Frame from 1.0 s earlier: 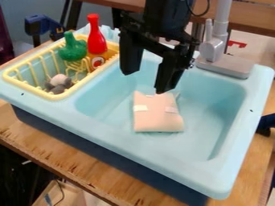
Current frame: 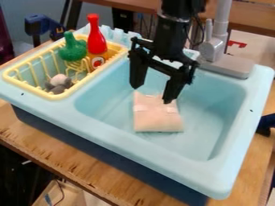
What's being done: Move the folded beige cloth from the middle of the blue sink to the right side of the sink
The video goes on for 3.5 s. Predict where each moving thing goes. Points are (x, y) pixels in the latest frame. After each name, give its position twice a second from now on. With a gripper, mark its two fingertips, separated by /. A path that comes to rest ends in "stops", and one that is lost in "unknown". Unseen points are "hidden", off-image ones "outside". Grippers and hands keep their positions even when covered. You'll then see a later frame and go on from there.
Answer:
folded beige cloth: (157, 113) (157, 113) (159, 114) (166, 111) (168, 111) (192, 119) (202, 125) (198, 124)
black robot gripper: (137, 87)/(168, 102) (134, 97)/(163, 109) (134, 105)/(162, 117) (143, 105)/(168, 114) (145, 106)/(170, 112) (167, 113)/(192, 119) (180, 118)/(207, 126) (175, 104)/(207, 117)

